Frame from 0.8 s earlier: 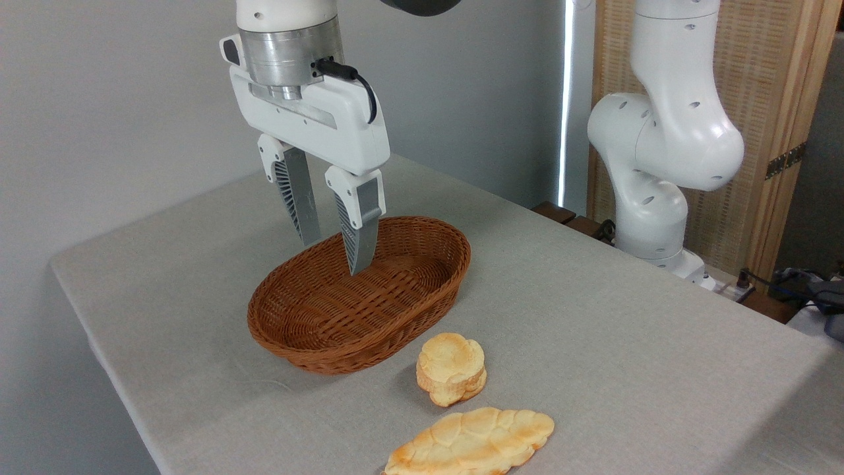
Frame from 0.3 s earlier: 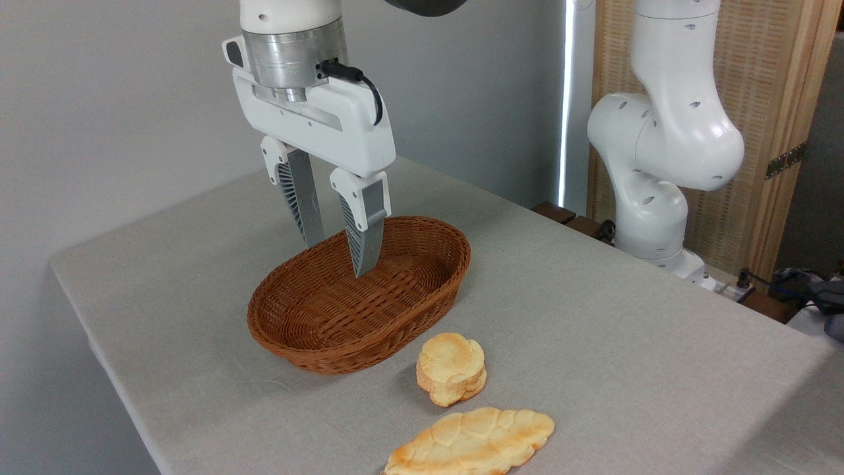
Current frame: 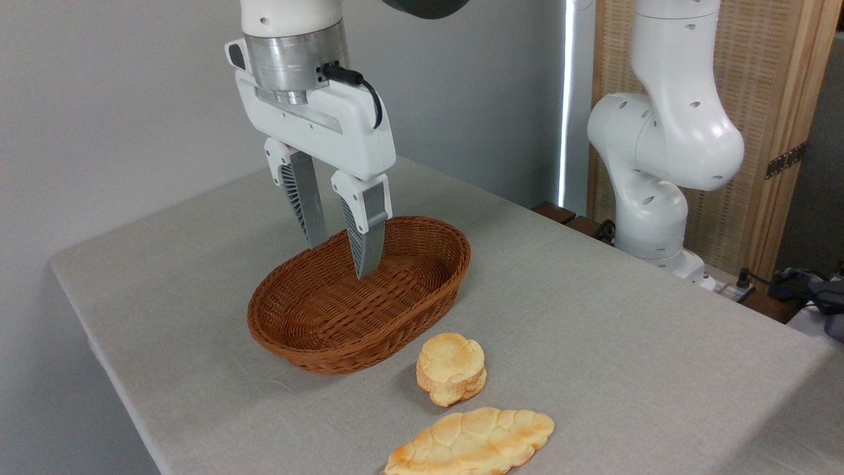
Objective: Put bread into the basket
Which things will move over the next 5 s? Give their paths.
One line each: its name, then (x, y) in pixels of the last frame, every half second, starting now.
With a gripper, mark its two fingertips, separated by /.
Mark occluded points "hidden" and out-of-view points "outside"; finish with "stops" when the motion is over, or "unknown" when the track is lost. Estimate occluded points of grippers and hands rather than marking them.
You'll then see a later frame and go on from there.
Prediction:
round bread bun: (451, 368) (451, 368) (451, 368) (451, 368) (451, 368) (452, 369) (452, 369) (452, 369) (448, 365) (429, 352) (376, 307)
robot gripper: (318, 247)/(365, 277) (368, 245)/(386, 284) (403, 291)/(402, 336) (430, 321)/(417, 369) (445, 329)/(428, 378) (458, 335)/(435, 387) (463, 339)/(441, 389) (463, 342)/(444, 387) (456, 342)/(441, 379) (430, 331)/(426, 364) (364, 292)/(384, 317)

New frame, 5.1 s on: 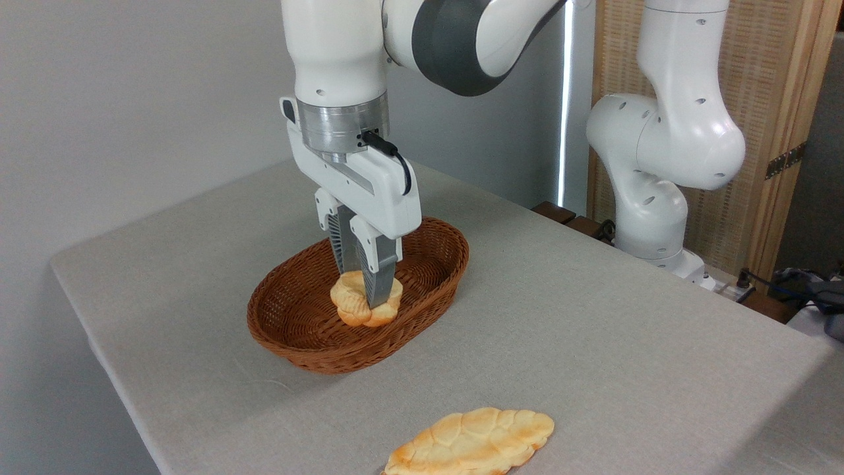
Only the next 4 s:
round bread bun: (365, 298) (311, 273) (303, 273) (307, 325) (312, 325) (316, 325) stops
robot gripper: (351, 284)/(376, 307) (295, 261)/(327, 285) (286, 261)/(320, 288) (281, 255)/(324, 293) (294, 245)/(340, 281) (306, 235)/(355, 270) (319, 226)/(371, 259) (312, 236)/(357, 268) (307, 241)/(350, 273)

